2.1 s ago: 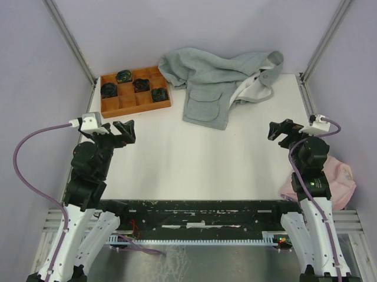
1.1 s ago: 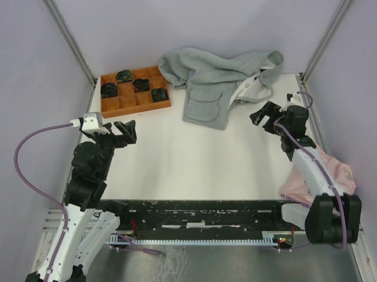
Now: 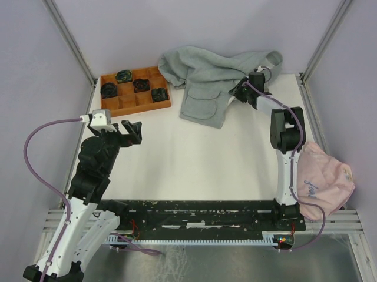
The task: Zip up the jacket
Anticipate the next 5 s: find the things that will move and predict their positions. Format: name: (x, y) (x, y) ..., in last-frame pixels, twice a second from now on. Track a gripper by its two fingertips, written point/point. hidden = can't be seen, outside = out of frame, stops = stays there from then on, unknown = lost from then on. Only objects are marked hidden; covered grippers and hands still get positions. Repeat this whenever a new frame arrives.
grey zip jacket: (217, 79) (221, 92) (223, 111) (223, 118) (220, 120) (222, 119) (223, 119) (222, 118) (219, 118) (218, 119) (213, 119)
robot's left gripper: (119, 123)/(140, 121) (122, 122)/(142, 122) (142, 132)/(159, 129) (167, 154)/(181, 151) (190, 158)/(204, 158) (198, 155)/(211, 157) (203, 148)/(203, 148) (186, 129)/(186, 129) (174, 125)/(174, 125) (172, 124)/(172, 124) (164, 120)/(164, 120)
robot's right gripper: (231, 92)/(234, 95) (238, 99)/(238, 99) (229, 115)/(229, 115) (225, 126)/(225, 126) (221, 130)/(221, 130) (218, 134)/(218, 134) (216, 136)/(221, 136) (219, 134)/(232, 133) (243, 139)/(262, 140) (251, 141)/(269, 145) (254, 128)/(255, 128)

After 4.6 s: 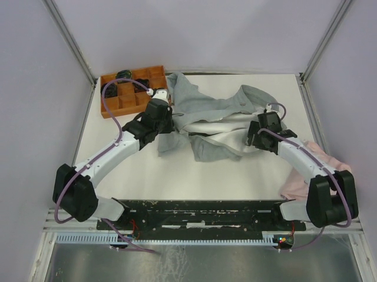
grey zip jacket: (218, 119) (211, 119) (204, 120) (200, 126) (196, 128) stops
robot's left gripper: (171, 124)/(171, 124) (157, 114)/(157, 114) (124, 104)/(124, 104) (144, 138)/(144, 138) (147, 142)/(147, 142) (147, 143)/(147, 143) (148, 143)/(148, 143) (156, 149)/(156, 149) (173, 159)/(175, 159) (167, 153)/(180, 152) (179, 157)/(193, 158)
robot's right gripper: (249, 142)/(266, 146) (255, 116)/(255, 116) (268, 77)/(268, 77) (236, 96)/(240, 95) (227, 112)/(239, 109) (203, 140)/(211, 137) (201, 143)/(201, 143) (204, 84)/(204, 84) (193, 81)/(194, 81) (193, 90)/(203, 89) (202, 97)/(215, 94)

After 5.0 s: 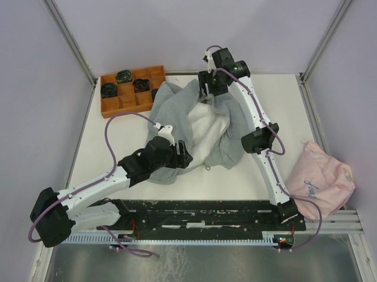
robot's left gripper: (178, 156)/(191, 157) (189, 155)/(202, 157) (195, 154)/(207, 155) (205, 157)/(214, 158) (213, 155)/(213, 155) (201, 169)/(201, 169) (191, 168)/(197, 168) (165, 157)/(176, 156) (176, 155)/(186, 153) (171, 153)/(182, 152) (169, 163)/(179, 162)
robot's right gripper: (200, 98)/(213, 95) (212, 97)/(227, 93) (228, 122)/(247, 117) (226, 146)/(242, 144) (224, 153)/(239, 151) (227, 148)/(243, 145) (217, 137)/(232, 135) (216, 138)/(231, 137) (222, 127)/(237, 126) (211, 143)/(226, 141) (191, 155)/(205, 151)

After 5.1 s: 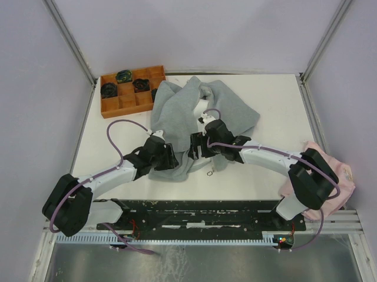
robot's left gripper: (168, 164)/(177, 163) (167, 167)/(173, 166) (166, 167)/(174, 166) (180, 166)/(191, 167) (184, 166)/(190, 167) (188, 161)/(188, 161) (176, 171)/(184, 172) (175, 171)/(186, 173) (188, 173)/(195, 175) (189, 177)/(194, 179) (189, 177)/(195, 178)
robot's right gripper: (189, 154)/(203, 150) (183, 153)/(198, 150) (191, 153)/(207, 151) (200, 157)/(216, 154) (207, 161)/(224, 158) (208, 162)/(225, 158) (208, 163)/(224, 159) (209, 165)/(225, 159) (212, 164)/(224, 159) (215, 166)/(223, 163) (217, 167)/(224, 164)

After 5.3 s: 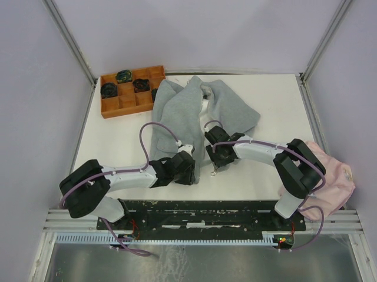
robot's left gripper: (188, 178)/(194, 179) (188, 175)/(195, 177) (190, 169)/(197, 170) (196, 162)/(205, 164) (200, 157)/(209, 163) (205, 153)/(212, 160) (213, 159)/(214, 161) (211, 162)/(212, 163) (209, 162)/(211, 164) (191, 169)/(199, 173) (182, 174)/(191, 177)
robot's right gripper: (216, 167)/(223, 164) (217, 165)/(220, 164) (217, 166)/(217, 166) (216, 157)/(216, 157) (217, 151)/(217, 151) (215, 151)/(215, 151) (214, 150)/(214, 150) (214, 149)/(214, 149) (213, 149)/(213, 149) (215, 147)/(215, 147) (216, 147)/(216, 147)

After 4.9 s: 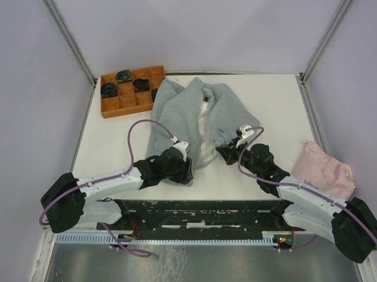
robot's left gripper: (183, 174)/(192, 177) (181, 176)/(191, 180) (182, 178)/(192, 182) (189, 179)/(192, 180) (193, 176)/(193, 176) (188, 167)/(188, 167) (189, 153)/(189, 153) (189, 145)/(189, 145) (192, 141)/(192, 141) (195, 141)/(195, 141) (195, 141)/(195, 141)
robot's right gripper: (216, 147)/(216, 147) (217, 148)/(217, 148) (217, 148)/(217, 148) (217, 151)/(217, 151) (218, 151)/(218, 151) (216, 149)/(216, 149) (211, 150)/(211, 150) (207, 150)/(207, 150) (204, 149)/(204, 149) stops

